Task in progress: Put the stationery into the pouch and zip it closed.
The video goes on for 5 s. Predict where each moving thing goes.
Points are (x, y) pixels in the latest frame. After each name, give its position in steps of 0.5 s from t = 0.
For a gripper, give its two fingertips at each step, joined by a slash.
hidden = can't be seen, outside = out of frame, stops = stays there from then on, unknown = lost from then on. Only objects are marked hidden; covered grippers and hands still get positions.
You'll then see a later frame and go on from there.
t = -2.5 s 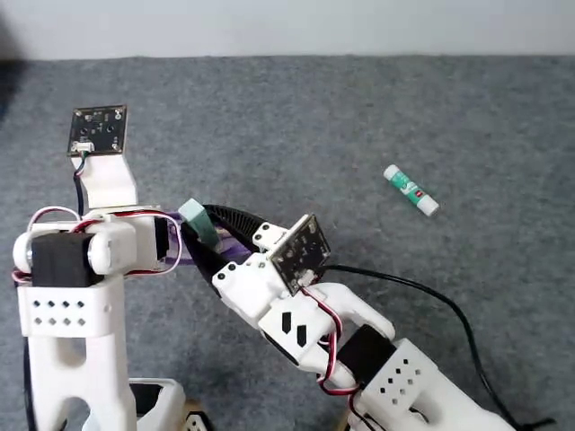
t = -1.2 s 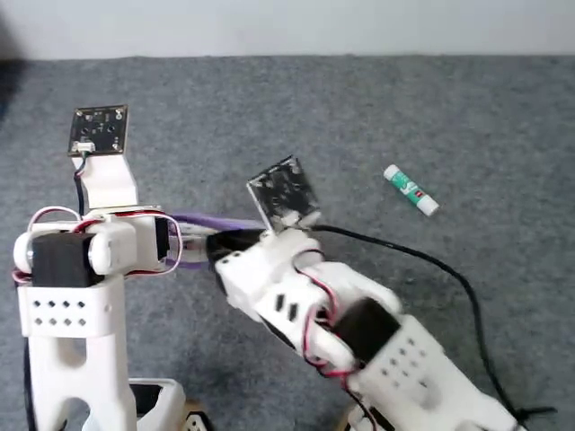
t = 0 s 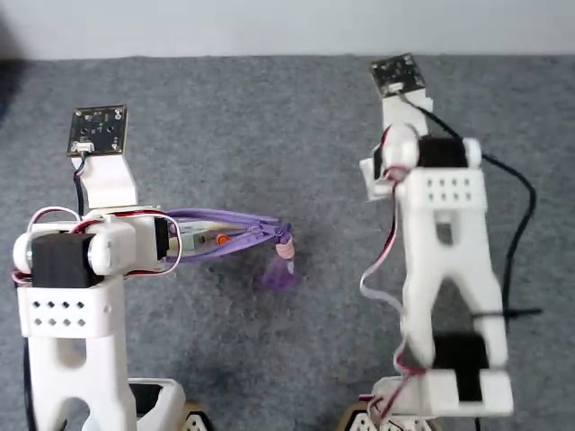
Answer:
green and white glue stick: hidden hidden hidden (395, 191) (405, 173) (370, 209) (286, 188) (225, 182) (221, 214) (218, 233) (218, 233)
right gripper: (385, 180)/(413, 169) (383, 185)/(409, 174) (382, 190)/(404, 180) (384, 187)/(403, 177) (391, 166)/(409, 155) (355, 197)/(377, 184) (270, 184)/(298, 169) (208, 183)/(239, 165) (199, 207)/(229, 183) (221, 226)/(252, 204) (277, 236)/(309, 223)

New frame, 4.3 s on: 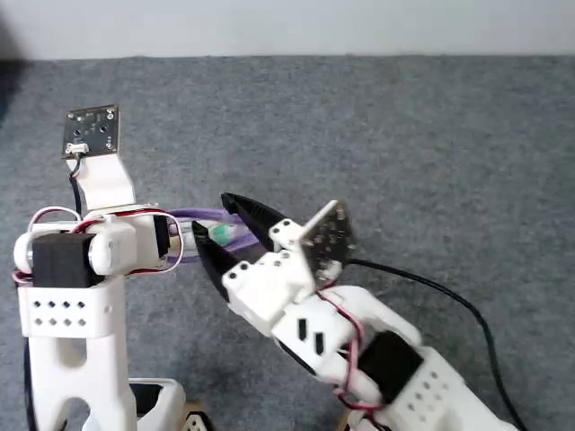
purple mesh zipper pouch: (203, 236) (203, 236) (203, 236) (203, 236) (203, 235) (201, 228) (195, 226) (197, 287) (197, 290) (202, 267) (210, 242)
mint green eraser: (189, 241) (189, 241) (189, 241) (189, 241) (189, 240) (188, 237) hidden (164, 319) hidden hidden hidden
green and white glue stick: (218, 233) (218, 233) (218, 233) (218, 233) (218, 232) (214, 231) (205, 246) (192, 282) (184, 289) (204, 280) (226, 261)
left gripper: (128, 233)/(137, 235) (128, 233)/(137, 235) (128, 233)/(137, 235) (128, 233)/(137, 235) (128, 233)/(137, 235) (125, 222)/(144, 220) (119, 196)/(171, 183) (109, 188)/(172, 174) (100, 211)/(151, 204) (96, 217)/(138, 214) (120, 221)/(157, 224)
right gripper: (193, 221)/(223, 194) (264, 234)/(295, 219) (274, 236)/(304, 223) (270, 237)/(297, 221) (267, 237)/(291, 223) (271, 230)/(291, 220) (282, 216)/(302, 202) (257, 231)/(271, 205) (251, 230)/(264, 202) (253, 206)/(267, 178) (251, 174)/(267, 147)

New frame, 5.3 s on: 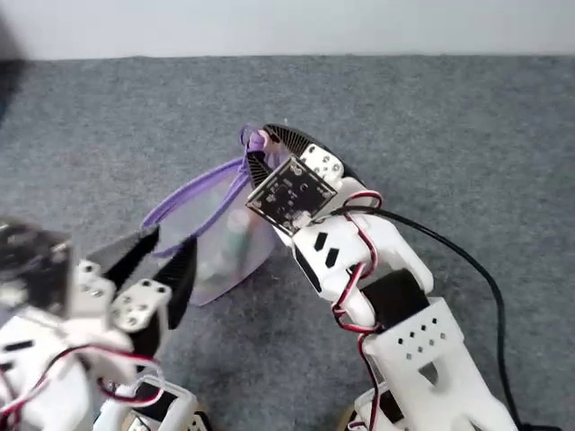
purple mesh zipper pouch: (216, 228) (232, 208) (239, 221) (246, 234) (246, 237) (242, 233) (239, 212) (225, 216) (221, 213) (217, 212) (203, 231)
mint green eraser: (212, 268) (241, 244) hidden hidden hidden hidden hidden hidden hidden hidden hidden
green and white glue stick: (235, 242) (264, 224) (254, 242) (245, 260) (240, 263) (239, 255) hidden hidden hidden hidden hidden
left gripper: (159, 225)/(195, 236) (175, 246)/(208, 251) (177, 221)/(210, 226) (180, 195)/(212, 200) (194, 204)/(235, 218) (230, 223)/(270, 249) (203, 214)/(252, 230) (194, 210)/(247, 224) (193, 206)/(225, 214) (192, 212)/(211, 216) (188, 220)/(203, 222)
right gripper: (248, 152)/(264, 126) (261, 141)/(279, 114) (265, 174)/(282, 148) (269, 208)/(285, 181) (266, 213)/(283, 187) (261, 203)/(279, 177) (269, 203)/(287, 179) (260, 220)/(276, 196) (254, 223)/(269, 201) (258, 214)/(274, 192) (277, 191)/(294, 169)

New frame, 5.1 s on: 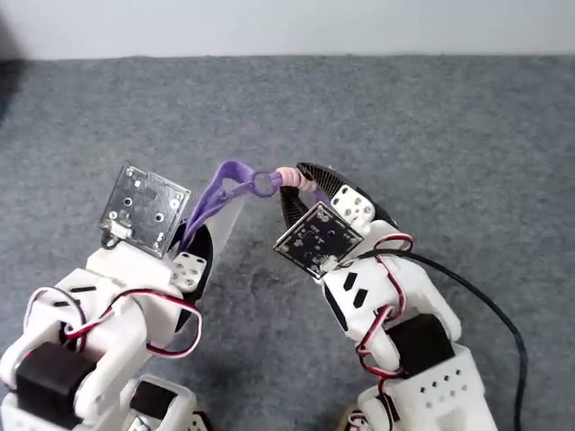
purple mesh zipper pouch: (199, 235) (256, 260) (247, 251) (243, 246) (238, 241) (244, 250) (230, 262) (237, 237) (236, 233) (216, 256) (216, 248)
green and white glue stick: hidden (261, 282) (251, 274) (247, 266) (243, 259) (247, 272) hidden hidden hidden hidden hidden
left gripper: (187, 222)/(202, 224) (164, 222)/(170, 224) (157, 220)/(164, 223) (154, 209)/(191, 220) (151, 198)/(218, 216) (156, 204)/(219, 228) (193, 229)/(235, 253) (212, 224)/(225, 228) (217, 226)/(229, 232) (218, 226)/(231, 231) (213, 218)/(226, 222)
right gripper: (281, 186)/(298, 163) (329, 186)/(347, 169) (310, 163)/(328, 147) (268, 167)/(285, 146) (226, 172)/(243, 145) (233, 207)/(246, 179) (218, 242)/(231, 213) (251, 211)/(266, 185) (268, 201)/(284, 176) (305, 177)/(322, 155) (286, 188)/(302, 167)

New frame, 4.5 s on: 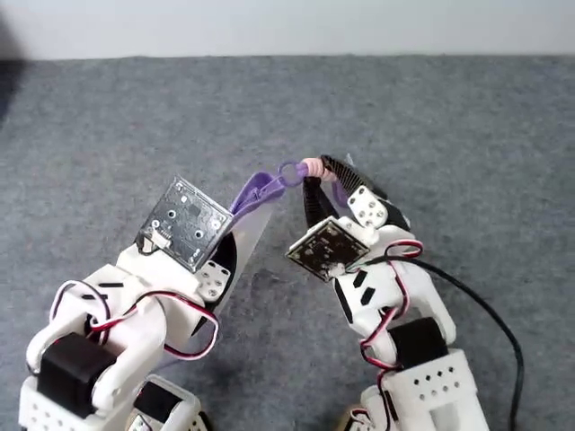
purple mesh zipper pouch: (216, 256) (216, 248) (217, 240) (218, 233) (219, 230) (213, 233) (200, 241) (218, 243) (268, 236) (277, 234) (277, 233)
left gripper: (218, 226)/(231, 231) (213, 218)/(226, 222) (208, 210)/(222, 213) (205, 204)/(219, 207) (211, 209)/(225, 212) (200, 213)/(215, 216) (177, 215)/(194, 219) (154, 209)/(187, 213) (115, 193)/(184, 196) (86, 222)/(149, 218) (64, 268)/(120, 253)
right gripper: (305, 177)/(322, 155) (286, 188)/(302, 167) (267, 200)/(283, 178) (257, 207)/(273, 185) (285, 197)/(302, 176) (325, 196)/(343, 176) (375, 201)/(393, 182) (399, 206)/(418, 189) (436, 217)/(455, 205) (435, 219)/(456, 207) (411, 237)/(461, 226)

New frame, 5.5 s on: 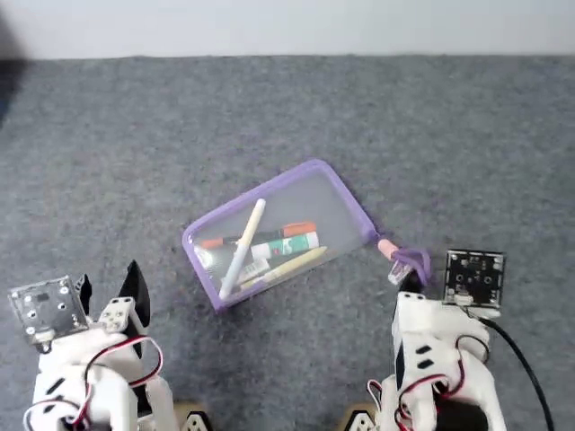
left gripper: (85, 274)/(134, 260) (122, 272)/(164, 262) (163, 280)/(203, 278) (180, 284)/(218, 285) (179, 290)/(218, 290) (157, 295)/(191, 282) stops
right gripper: (413, 269)/(469, 266) (409, 286)/(464, 287) (394, 300)/(459, 294) (381, 296)/(434, 289) (376, 306)/(417, 293) (377, 313)/(419, 298) stops

